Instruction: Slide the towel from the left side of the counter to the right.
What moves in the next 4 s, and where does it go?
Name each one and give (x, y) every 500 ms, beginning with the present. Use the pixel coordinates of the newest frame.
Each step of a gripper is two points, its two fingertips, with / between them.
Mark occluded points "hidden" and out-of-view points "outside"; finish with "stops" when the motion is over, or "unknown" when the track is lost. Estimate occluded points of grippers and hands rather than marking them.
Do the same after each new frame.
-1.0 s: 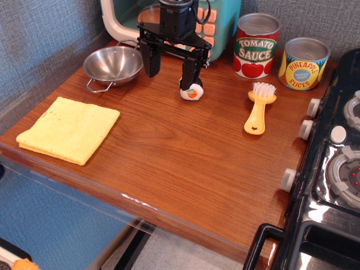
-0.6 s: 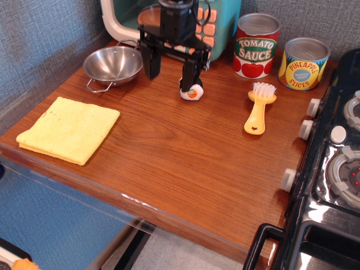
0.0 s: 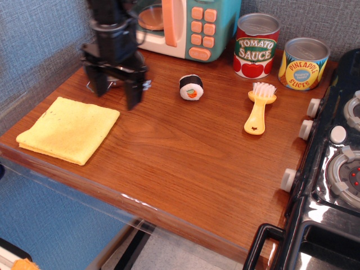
yellow folded towel: (69, 130) (69, 130) (69, 130) (69, 130) (69, 130) (117, 148) (165, 166) (193, 179) (200, 185)
black robot gripper: (100, 96)/(132, 109) (61, 114)/(91, 129) (57, 118)/(86, 132) (52, 122)/(81, 135) (48, 126)/(76, 138) (95, 140)/(126, 156) (142, 154)/(175, 174) (167, 150)/(203, 169) (170, 130)/(210, 147)

